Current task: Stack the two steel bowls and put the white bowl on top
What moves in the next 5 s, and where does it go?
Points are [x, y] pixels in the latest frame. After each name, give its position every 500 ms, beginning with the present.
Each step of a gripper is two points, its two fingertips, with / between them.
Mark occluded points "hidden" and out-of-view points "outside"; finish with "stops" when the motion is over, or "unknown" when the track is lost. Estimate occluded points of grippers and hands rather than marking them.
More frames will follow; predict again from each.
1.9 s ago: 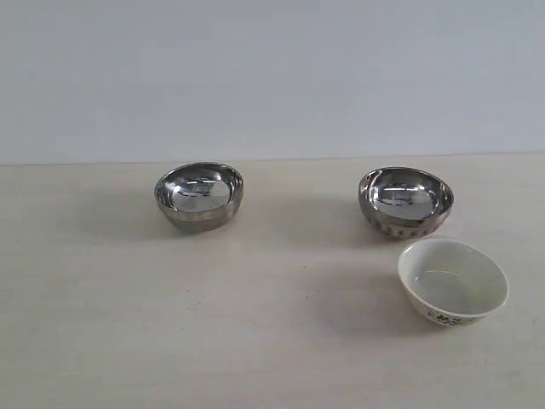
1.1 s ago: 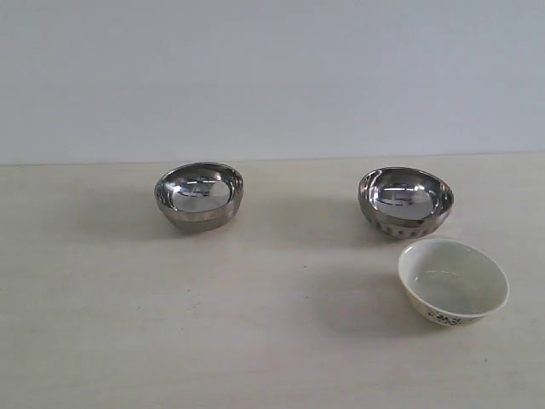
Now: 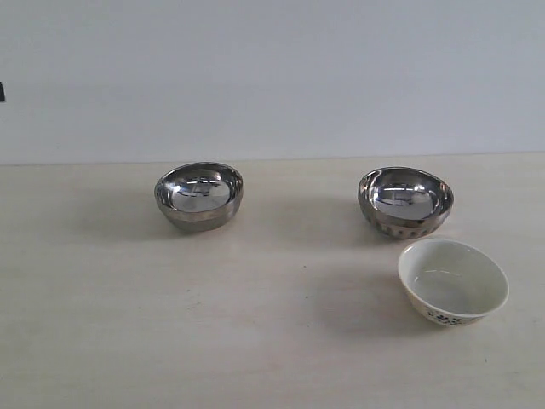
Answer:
plain steel bowl: [199, 197] [199, 197] [199, 197] [199, 197] [199, 197] [193, 195] [209, 187] [266, 230] [276, 271] [276, 284] [275, 291]
robot's left gripper: outside [44, 174]/[93, 165] [106, 168]/[164, 162] [134, 198]/[190, 190] [133, 217]/[188, 200] [164, 207]/[167, 205] [177, 176]/[180, 175] [243, 228]/[246, 227] [257, 257]/[261, 257] [246, 260]/[250, 261] [249, 268]/[253, 268]

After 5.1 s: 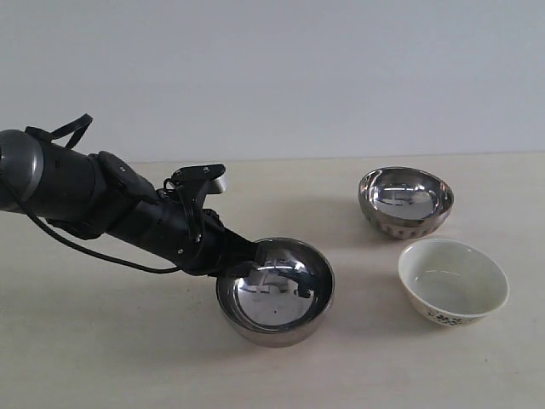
robot's left gripper: [249, 268]/[252, 268] [240, 264]/[259, 266] [231, 220]/[260, 224] [227, 118]/[230, 119] [95, 124]/[99, 124] outside outside outside outside outside outside

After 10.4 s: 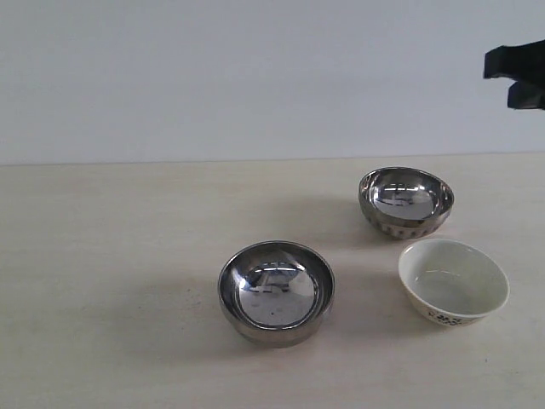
steel bowl with dimpled band: [405, 203] [405, 203] [405, 203] [405, 203] [410, 202] [402, 175] [342, 135] [273, 196] [272, 239] [282, 258] [282, 266]
robot's right gripper: [514, 99]/[514, 99] [440, 180]/[478, 182] [423, 190]/[465, 197] [421, 214]/[455, 219] [431, 204]/[449, 206] [437, 160]/[454, 162] [356, 109]/[375, 109] [278, 158]/[297, 155] [292, 216]/[311, 212] [302, 233]/[320, 229] [301, 234]/[319, 231]

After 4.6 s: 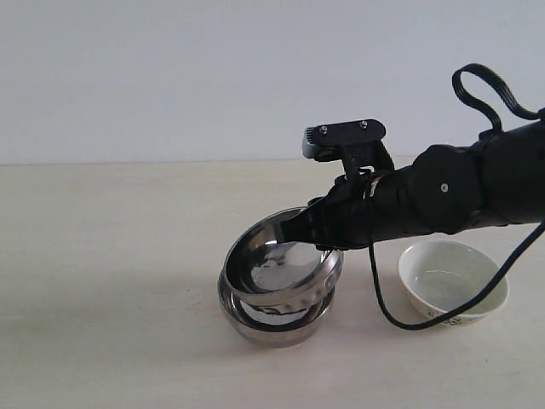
plain steel bowl: [276, 293] [276, 293] [276, 293] [268, 297] [267, 299] [268, 299] [268, 299] [266, 305] [258, 330] [257, 330] [258, 340]
steel bowl with dimpled band: [284, 261] [281, 268] [266, 267] [265, 274] [268, 280] [271, 285] [270, 286] [267, 292] [258, 314] [257, 314] [258, 320]
robot's right gripper: [301, 229]/[320, 225] [299, 237]/[318, 234] [280, 233]/[299, 228] [281, 245]/[299, 240] [274, 246]/[306, 237] [266, 208]/[298, 200] [300, 264]/[334, 254] [292, 287]/[325, 280] [309, 296]/[310, 296] [301, 277]/[302, 277] [310, 293]/[311, 293]

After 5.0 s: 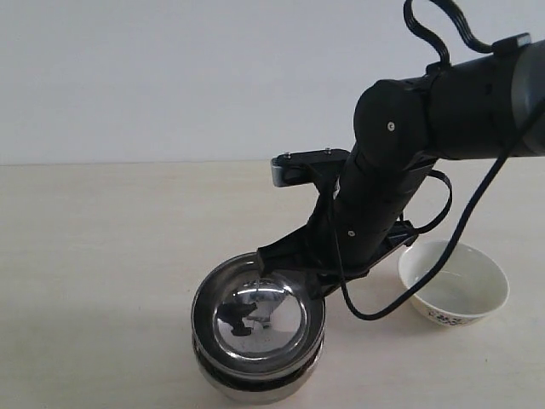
plain steel bowl: [258, 340] [259, 339] [259, 339] [259, 339] [259, 339] [261, 337] [271, 325] [281, 312] [284, 306] [286, 295] [287, 294]
steel bowl with dimpled band: [258, 320] [259, 330] [259, 330] [259, 330] [259, 330] [261, 327] [271, 314] [281, 302] [284, 295] [286, 284] [287, 284]
robot's right gripper: [310, 293]/[311, 293] [308, 303]/[309, 303] [282, 293]/[319, 284] [230, 295]/[231, 294] [248, 345]/[248, 345] [254, 346]/[254, 346] [258, 339]/[258, 339] [283, 311]/[283, 311] [281, 307]/[281, 307] [283, 294]/[283, 294] [270, 275]/[294, 264]

